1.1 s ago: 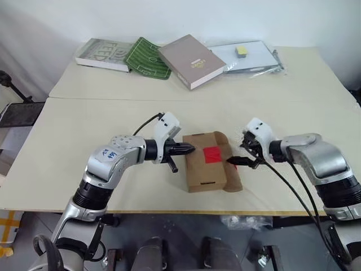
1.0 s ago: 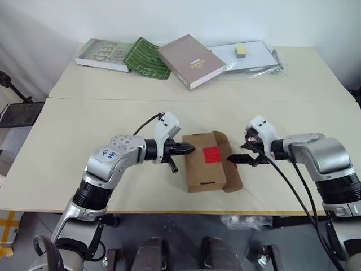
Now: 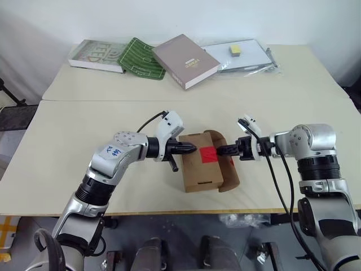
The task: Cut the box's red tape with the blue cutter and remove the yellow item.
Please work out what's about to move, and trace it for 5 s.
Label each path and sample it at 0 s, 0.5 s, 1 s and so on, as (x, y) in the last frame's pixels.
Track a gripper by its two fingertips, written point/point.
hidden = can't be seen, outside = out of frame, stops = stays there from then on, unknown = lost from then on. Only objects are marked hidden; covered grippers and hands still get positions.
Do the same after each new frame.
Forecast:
brown cardboard box with red tape: (208, 161) (213, 155) (221, 146) (219, 144) (211, 146) (210, 150) (211, 154) (214, 152) (217, 147) stops
round yellow toy: hidden hidden hidden (211, 156) (202, 161) (193, 165) (190, 166) (194, 163) (194, 162) (193, 163) (193, 159)
left gripper: (197, 148)/(195, 146) (195, 148)/(194, 145) (194, 146)/(192, 144) (191, 143)/(189, 141) (194, 139)/(192, 136) (180, 151)/(178, 149) (173, 160)/(171, 158) (176, 153)/(170, 145) (190, 147)/(182, 128) (199, 153)/(192, 134) (199, 158)/(194, 147)
right gripper: (216, 152)/(217, 149) (221, 141)/(222, 138) (226, 126)/(228, 124) (225, 121)/(227, 119) (217, 122)/(219, 120) (226, 128)/(228, 125) (232, 139)/(234, 136) (225, 139)/(239, 132) (241, 131)/(262, 119) (254, 128)/(275, 113) (255, 129)/(276, 112)

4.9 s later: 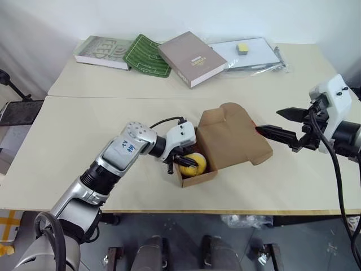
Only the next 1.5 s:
round yellow toy: (192, 164) (196, 138) (136, 123) (110, 127)
left gripper: (198, 164)/(193, 151) (201, 135)/(197, 128) (140, 119)/(134, 114) (118, 124)/(102, 115)
right gripper: (255, 128)/(276, 112) (253, 130)/(274, 114) (235, 123)/(247, 97) (226, 116)/(235, 88)

